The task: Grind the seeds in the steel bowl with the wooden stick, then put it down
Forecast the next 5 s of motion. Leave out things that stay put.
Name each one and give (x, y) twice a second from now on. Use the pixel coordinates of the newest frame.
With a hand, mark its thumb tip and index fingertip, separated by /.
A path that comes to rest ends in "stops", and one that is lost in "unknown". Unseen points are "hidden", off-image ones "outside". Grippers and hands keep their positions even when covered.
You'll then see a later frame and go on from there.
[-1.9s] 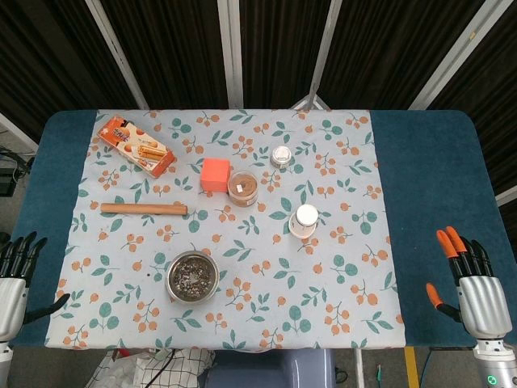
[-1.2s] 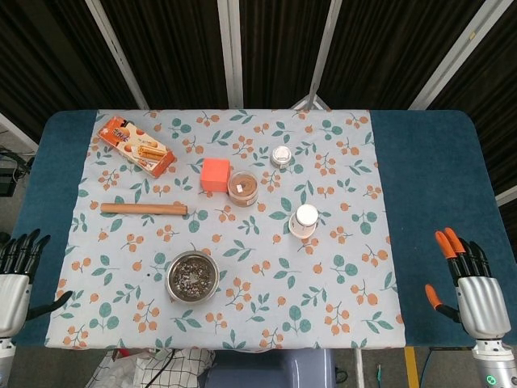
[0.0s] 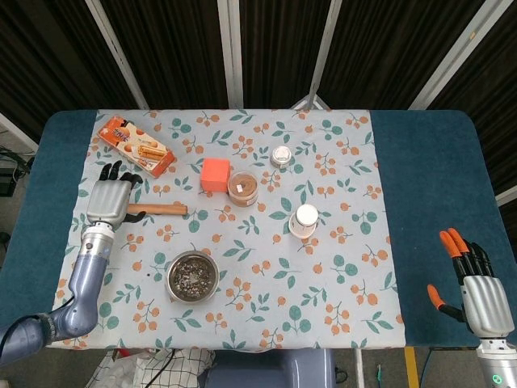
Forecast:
wooden stick: (144, 209) (144, 209) (144, 209) (144, 209) (144, 211) (152, 213) (166, 213) (179, 230) (189, 256) (195, 269) (196, 271)
left robot hand: (145, 213)/(141, 181) (164, 217)/(163, 191) (173, 218)/(172, 197) (178, 217)/(178, 201) (179, 214)/(179, 203) (187, 212)/(186, 202) (196, 213)/(196, 201) (201, 234)/(204, 221) (199, 264)/(206, 250) (195, 276)/(204, 262) (193, 275)/(202, 262)

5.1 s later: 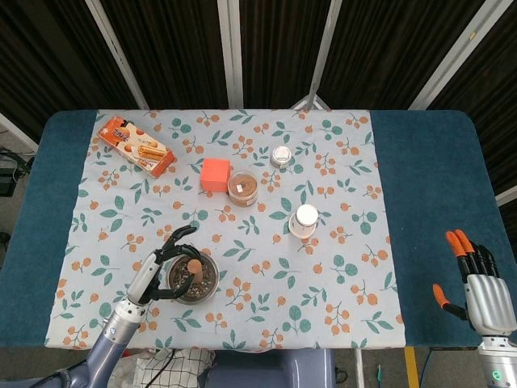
wooden stick: (196, 272) (193, 271) (195, 273) (195, 273) (191, 273) (189, 273) (194, 271) (192, 264) (149, 213) (113, 204) (129, 222)
left robot hand: (193, 275)/(201, 262) (190, 274)/(198, 261) (192, 276)/(201, 263) (194, 275)/(202, 262) (190, 275)/(198, 260) (191, 277)/(199, 261) (195, 276)/(204, 262) (195, 270)/(204, 255) (173, 217)/(176, 202) (149, 204)/(149, 191) (165, 225)/(167, 213)

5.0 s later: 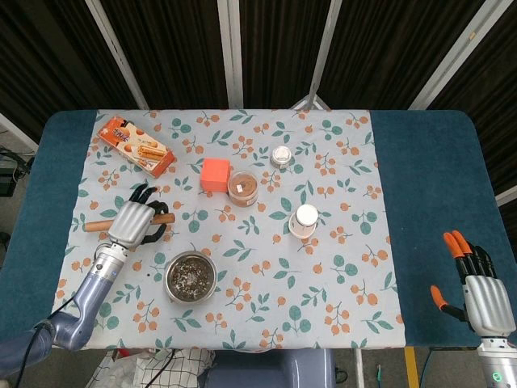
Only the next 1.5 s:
left robot hand: (165, 225)/(167, 213) (166, 237)/(168, 225) (156, 237)/(162, 205) (148, 246)/(148, 199)

